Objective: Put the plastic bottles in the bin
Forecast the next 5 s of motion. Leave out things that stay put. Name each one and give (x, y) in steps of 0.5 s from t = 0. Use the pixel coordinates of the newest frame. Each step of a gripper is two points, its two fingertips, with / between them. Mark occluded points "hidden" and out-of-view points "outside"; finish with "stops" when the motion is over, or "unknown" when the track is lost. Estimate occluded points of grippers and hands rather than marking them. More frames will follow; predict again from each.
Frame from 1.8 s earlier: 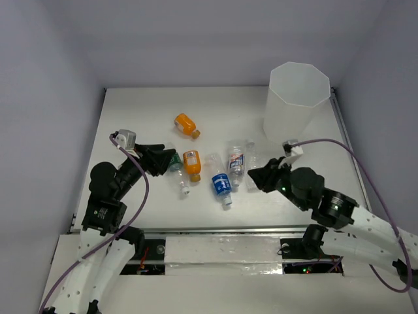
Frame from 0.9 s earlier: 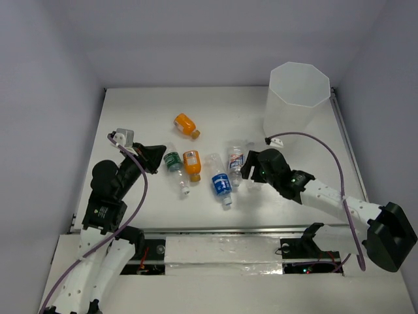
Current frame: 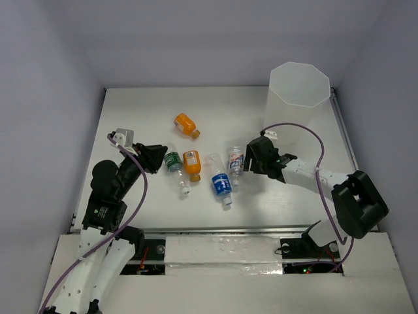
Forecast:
clear unlabeled bottle: (253, 164) (258, 160) (267, 118) (296, 81) (320, 58) hidden hidden hidden hidden hidden hidden
clear bottle with green label: (176, 168) (176, 168) (176, 168) (176, 168) (176, 167) (177, 166) (177, 166) (175, 166) (169, 159) (176, 133) (209, 91)
clear bottle with blue, white and orange label: (236, 163) (236, 163) (236, 163) (236, 163) (236, 163) (236, 163) (236, 163) (236, 163) (237, 162) (241, 159) (257, 149)
small orange bottle: (192, 165) (192, 165) (192, 165) (192, 165) (192, 165) (193, 165) (193, 165) (195, 164) (194, 164) (190, 165) (184, 168)
left gripper: (161, 145)/(168, 148) (152, 137)/(174, 150) (154, 145)/(173, 161) (158, 148)/(175, 167) (161, 148)/(177, 170) (162, 149)/(178, 170) (165, 145)/(180, 167) (165, 145)/(177, 164) (156, 141)/(171, 160) (155, 119)/(177, 135) (189, 78)/(210, 94)
right gripper: (245, 170)/(261, 164) (251, 170)/(263, 163) (260, 132)/(275, 128) (286, 84)/(304, 86) (304, 50)/(331, 59) (303, 50)/(341, 65) (285, 83)/(310, 82) (251, 132)/(264, 113) (233, 157)/(247, 147) (233, 159)/(248, 155) (249, 148)/(265, 145)

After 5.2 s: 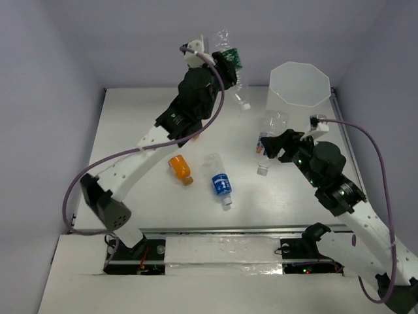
clear bottle with green label: (232, 67) (279, 54) (303, 105) hidden hidden hidden hidden hidden hidden hidden hidden
clear bottle with blue, white and orange label: (270, 141) (289, 160) (293, 161) (307, 101) (320, 60) hidden (295, 94) stops
clear bottle with blue label: (220, 179) (220, 179) (220, 179) (220, 179) (220, 179) (220, 179) (220, 179) (220, 179) (220, 179) (221, 178) (227, 170)
small orange bottle: (180, 169) (182, 169) hidden (189, 167) (187, 167) (183, 169) (183, 168) (184, 167) (182, 162) (180, 130) (201, 102)
left gripper: (218, 53)/(235, 72) (269, 48)/(284, 67) (252, 67)/(296, 65) (199, 107)/(218, 105) (176, 156)/(194, 167) (167, 152)/(184, 173) (174, 149)/(188, 171) (179, 143)/(192, 165) (176, 138)/(189, 159) (163, 114)/(182, 127) (183, 84)/(204, 98)
right gripper: (261, 139)/(279, 136) (281, 158)/(298, 156) (284, 159)/(302, 157) (293, 100)/(315, 95) (317, 40)/(346, 52) (298, 46)/(334, 58) (296, 71)/(321, 54) (258, 126)/(273, 114) (218, 170)/(224, 147) (207, 172)/(223, 166) (215, 162)/(233, 158)

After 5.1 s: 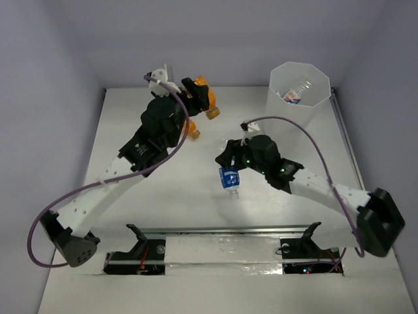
clear bottle with blue label: (228, 169) (261, 179) (270, 185) (274, 191) (288, 150) (320, 77) (312, 49) hidden (285, 82) stops
small orange bottle: (205, 96) (250, 65) (273, 76) (288, 94) (296, 99) stops
small orange bottle: (187, 126) hidden (187, 126) (187, 126) (187, 126) (187, 126) (187, 126) (188, 128) (191, 131) (196, 135) (203, 139)
left gripper: (187, 78)/(208, 92) (240, 46)/(253, 59) (252, 53)/(276, 61) (248, 63)/(287, 65) (199, 67)/(232, 66) (183, 86)/(198, 108) (178, 97)/(191, 115) (183, 106)/(193, 121) (185, 109)/(194, 122) (184, 103)/(195, 121) (190, 111)/(206, 125)
right gripper: (216, 160)/(234, 157) (251, 167)/(270, 162) (260, 173)/(278, 168) (263, 178)/(282, 174) (280, 136)/(300, 134) (318, 56)/(343, 59) (305, 25)/(338, 39) (296, 47)/(323, 41) (299, 71)/(316, 47) (286, 103)/(291, 84) (264, 129)/(263, 110)

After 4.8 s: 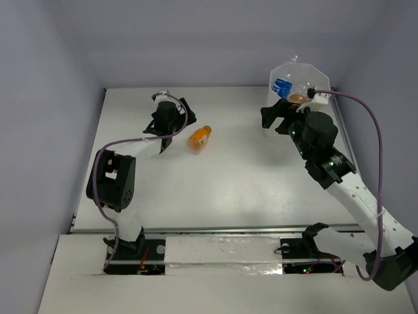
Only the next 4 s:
small orange bottle: (199, 138) (208, 140) (205, 138) (240, 106) (290, 63) (303, 77) (316, 89) (311, 90) (311, 90)
left gripper: (182, 98)/(195, 120) (202, 129)/(221, 133) (199, 132)/(214, 135) (228, 96)/(246, 111) (277, 63)/(296, 70) (291, 69)/(308, 77) (283, 65)/(308, 78) (234, 83)/(260, 90) (164, 138)/(185, 143)
right gripper: (263, 126)/(263, 109) (265, 132)/(263, 113) (269, 138)/(265, 118) (313, 135)/(321, 133) (316, 146)/(324, 146) (312, 151)/(320, 150) (309, 150)/(317, 150) (342, 148)/(347, 147) (391, 162)/(400, 163)

